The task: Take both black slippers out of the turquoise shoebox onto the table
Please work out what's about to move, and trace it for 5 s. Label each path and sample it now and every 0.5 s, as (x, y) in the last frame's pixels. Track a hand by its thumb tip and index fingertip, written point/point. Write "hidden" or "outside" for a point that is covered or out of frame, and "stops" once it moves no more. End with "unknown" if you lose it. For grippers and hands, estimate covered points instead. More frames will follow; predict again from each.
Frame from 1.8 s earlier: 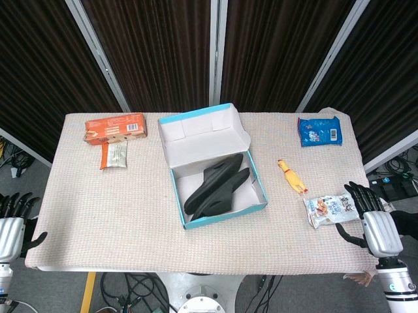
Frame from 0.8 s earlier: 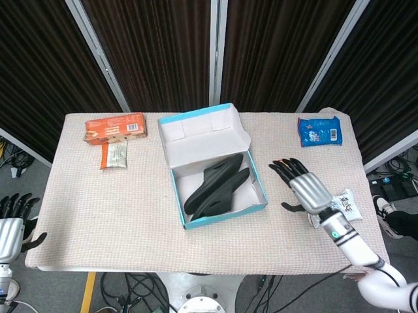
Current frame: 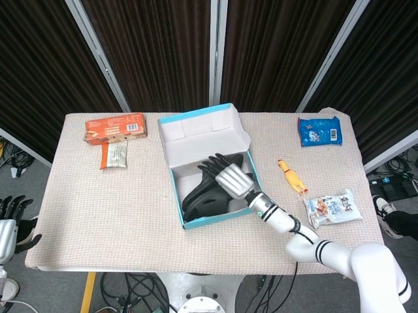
black slipper: (216, 200) (213, 202) (213, 192) (215, 183) (240, 172) (278, 165) (284, 170) (283, 174) stops
black slipper: (212, 183) (212, 185) (212, 183) (212, 187) (212, 194) stops
turquoise shoebox: (212, 170) (210, 170) (212, 169) (213, 173) (213, 180) stops
left robot hand: (41, 235)/(33, 200) (42, 235)/(35, 200) (43, 235)/(35, 200) (42, 236)/(34, 201) (42, 236)/(34, 201) (47, 232)/(40, 197) (62, 222)/(60, 186) (103, 211)/(108, 178) (156, 213)/(166, 185) (175, 208)/(187, 183) (189, 208)/(201, 183)
right robot hand: (214, 193)/(198, 167) (206, 198)/(198, 178) (198, 189)/(197, 174) (193, 186)/(194, 173) (218, 177)/(216, 164) (270, 159)/(267, 142) (293, 166)/(288, 136) (313, 169)/(311, 125) (334, 165)/(342, 116) (344, 166)/(360, 119) (353, 167)/(372, 121)

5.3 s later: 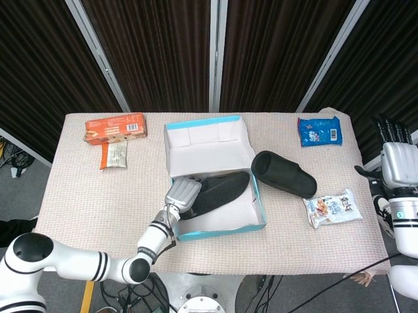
black slipper: (214, 194) (214, 196) (216, 203) (219, 204) (222, 203) (221, 202) (224, 193) (217, 187) (206, 181) (191, 158) (118, 151)
left robot hand: (194, 213)/(203, 185) (194, 213)/(204, 186) (197, 219)/(208, 195) (204, 220)/(212, 198) (208, 217)/(211, 197) (202, 216)/(206, 198) (197, 211)/(205, 193) (191, 207)/(197, 187) (182, 202)/(187, 182) (166, 188)/(168, 168) (103, 181)/(99, 163)
right robot hand: (355, 167)/(376, 120) (355, 167)/(375, 119) (359, 165)/(380, 117) (360, 164)/(385, 116) (362, 164)/(388, 116) (363, 164)/(389, 117) (362, 165)/(388, 117) (360, 166)/(384, 119) (361, 168)/(384, 121) (362, 170)/(387, 123) (364, 178)/(387, 131)

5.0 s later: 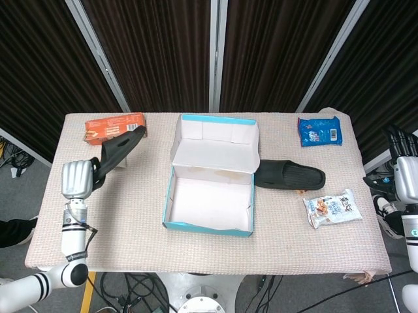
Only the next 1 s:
black slipper: (118, 151) (120, 171) (131, 188)
left robot hand: (103, 181)/(99, 163) (112, 199)/(110, 179) (101, 204)/(98, 162)
right robot hand: (364, 178)/(387, 131) (364, 181)/(388, 134) (363, 198)/(381, 153)

